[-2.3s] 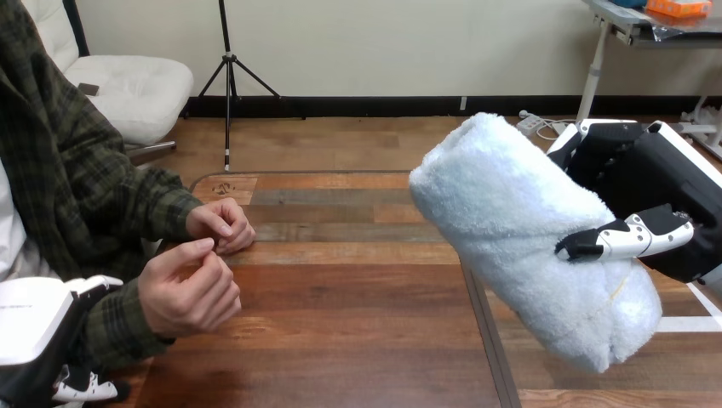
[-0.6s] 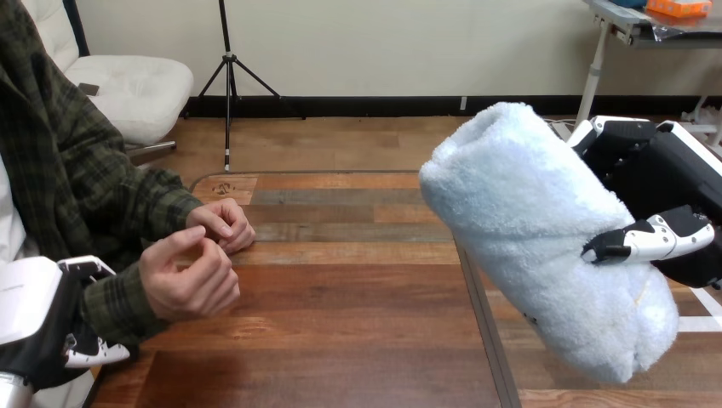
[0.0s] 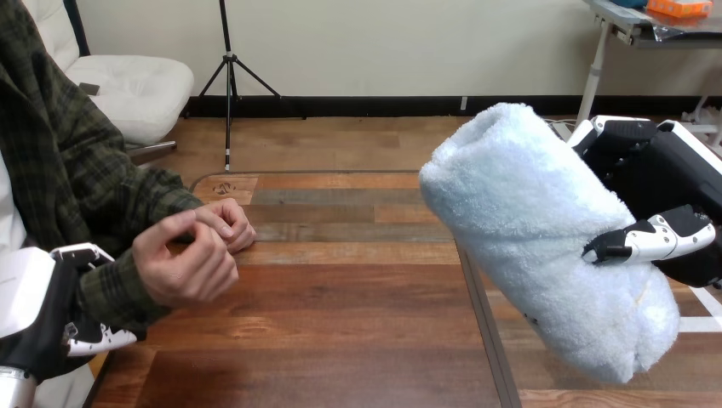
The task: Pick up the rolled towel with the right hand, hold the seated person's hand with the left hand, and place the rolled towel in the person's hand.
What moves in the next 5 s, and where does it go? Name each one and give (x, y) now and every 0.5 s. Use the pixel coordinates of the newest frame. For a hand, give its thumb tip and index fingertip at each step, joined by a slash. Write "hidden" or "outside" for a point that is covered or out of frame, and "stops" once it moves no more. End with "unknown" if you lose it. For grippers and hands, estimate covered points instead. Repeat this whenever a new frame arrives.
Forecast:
rolled light blue towel: (549, 240) (549, 241) (545, 246) (529, 254) (507, 257) (481, 256) (457, 250) (441, 251) (419, 249) (393, 254) (367, 259)
left robot hand: (146, 336)/(121, 274) (153, 327)/(124, 265) (168, 321)/(135, 257) (187, 313)/(153, 248) (205, 307)/(169, 240) (221, 301)/(184, 233) (236, 299)/(200, 230) (248, 296)/(212, 229) (259, 295)/(224, 228) (269, 298)/(235, 226) (279, 300)/(245, 225)
right robot hand: (583, 254)/(546, 201) (582, 255)/(545, 202) (576, 259)/(539, 205) (562, 266)/(520, 211) (539, 268)/(496, 214) (518, 267)/(472, 213) (489, 259)/(444, 208) (468, 258)/(424, 208) (450, 256)/(404, 205) (424, 259)/(379, 211) (399, 262)/(355, 216)
human hand (person's right) on the left: (195, 215)/(196, 225) (195, 203)/(199, 212) (209, 196)/(213, 207) (223, 187)/(249, 196) (240, 178)/(272, 188) (256, 170)/(293, 183) (270, 169)/(312, 189) (287, 170)/(315, 223) (315, 175)/(326, 248) (310, 194)/(322, 280) (306, 214)/(319, 311)

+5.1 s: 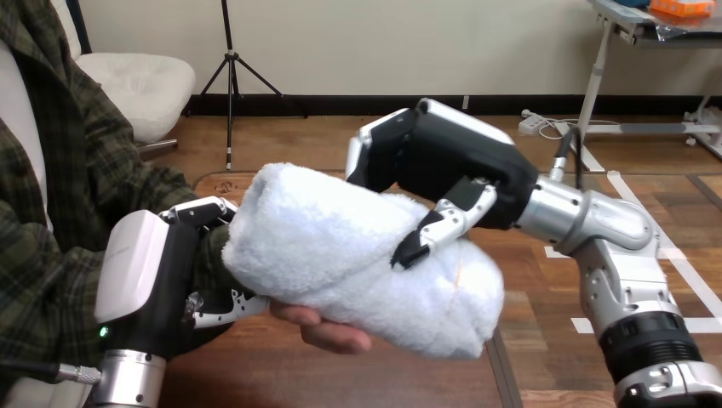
rolled light blue towel: (362, 260) (349, 271) (339, 277) (333, 277) (327, 276) (322, 276) (319, 277) (321, 263) (323, 249) (328, 236) (337, 225)
left robot hand: (281, 301)/(247, 224) (275, 310)/(244, 228) (271, 316)/(240, 231) (270, 317)/(237, 234) (269, 318)/(233, 236) (268, 319)/(231, 238) (267, 319)/(231, 239) (271, 314)/(232, 236) (275, 309)/(233, 233) (278, 307)/(236, 232) (280, 308)/(241, 234)
right robot hand: (394, 263)/(350, 218) (383, 274)/(340, 229) (375, 281)/(332, 235) (370, 281)/(325, 230) (366, 282)/(319, 225) (362, 282)/(315, 223) (360, 283)/(312, 224) (365, 266)/(309, 191) (370, 248)/(306, 158) (384, 225)/(320, 127) (411, 192)/(359, 100)
human hand (person's right) on the left: (305, 218)/(318, 318) (298, 226)/(314, 316) (293, 233)/(311, 313) (294, 236)/(309, 306) (294, 240)/(308, 299) (294, 242)/(306, 296) (293, 242)/(302, 296) (296, 234)/(311, 284) (299, 225)/(320, 272) (307, 216)/(332, 257) (321, 205)/(351, 239)

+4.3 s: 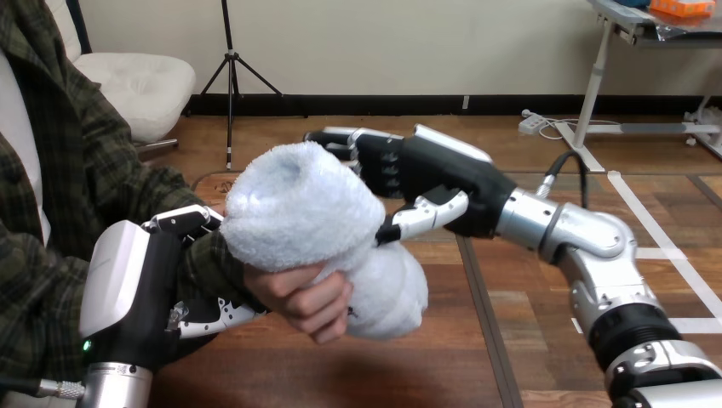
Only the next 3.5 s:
rolled light blue towel: (324, 240) (333, 229) (341, 221) (339, 221) (338, 220) (341, 226) (355, 259) (339, 261)
left robot hand: (278, 307)/(233, 231) (279, 308)/(239, 233) (281, 309)/(244, 234) (280, 310)/(242, 234) (278, 311)/(241, 234) (281, 320)/(251, 236) (309, 337)/(240, 205) (346, 356)/(263, 204)
right robot hand: (373, 238)/(305, 137) (400, 205)/(343, 111) (426, 176)/(379, 87) (446, 174)/(401, 81) (464, 196)/(417, 103) (475, 230)/(427, 150) (484, 252)/(430, 184) (488, 267)/(429, 200)
human hand (person's right) on the left: (301, 220)/(325, 265) (316, 209)/(344, 246) (327, 201)/(359, 231) (326, 201)/(357, 230) (324, 200)/(355, 229) (328, 207)/(359, 237) (340, 230)/(366, 299) (336, 247)/(346, 306)

